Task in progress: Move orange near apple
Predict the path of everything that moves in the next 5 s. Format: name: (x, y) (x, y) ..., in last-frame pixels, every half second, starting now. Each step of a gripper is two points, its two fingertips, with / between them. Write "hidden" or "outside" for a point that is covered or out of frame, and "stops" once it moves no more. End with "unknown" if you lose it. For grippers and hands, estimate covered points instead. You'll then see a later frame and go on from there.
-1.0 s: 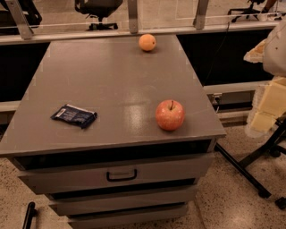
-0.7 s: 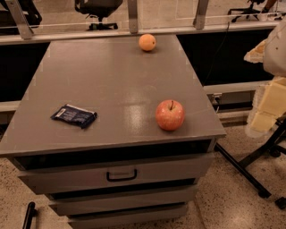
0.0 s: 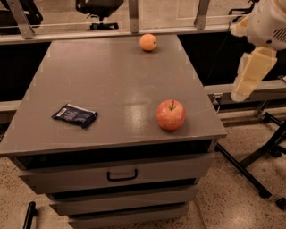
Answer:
robot gripper: (237, 97)/(232, 31) (210, 78)/(211, 26) (180, 62)/(191, 25) (168, 48)/(184, 13) (168, 45)/(185, 8) (162, 45)/(182, 11) (154, 46)/(179, 17) (148, 46)/(177, 20) (143, 47)/(174, 25) (144, 48)/(159, 35) (145, 48)/(154, 38)

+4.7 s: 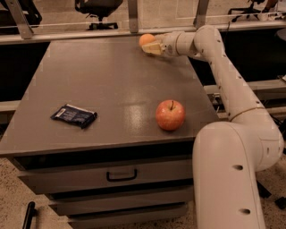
orange: (147, 42) (148, 42) (153, 41) (160, 45) (172, 59) (188, 72) (201, 74) (207, 73) (206, 74) (202, 85) (198, 96)
robot gripper: (144, 48)/(154, 38) (146, 48)/(154, 38) (152, 47)/(160, 36) (160, 51)/(167, 38) (173, 66)/(179, 52) (190, 79)/(196, 64) (205, 82)/(208, 65) (212, 82)/(214, 64) (210, 82)/(213, 64) (208, 94)/(208, 75) (205, 104)/(203, 84)

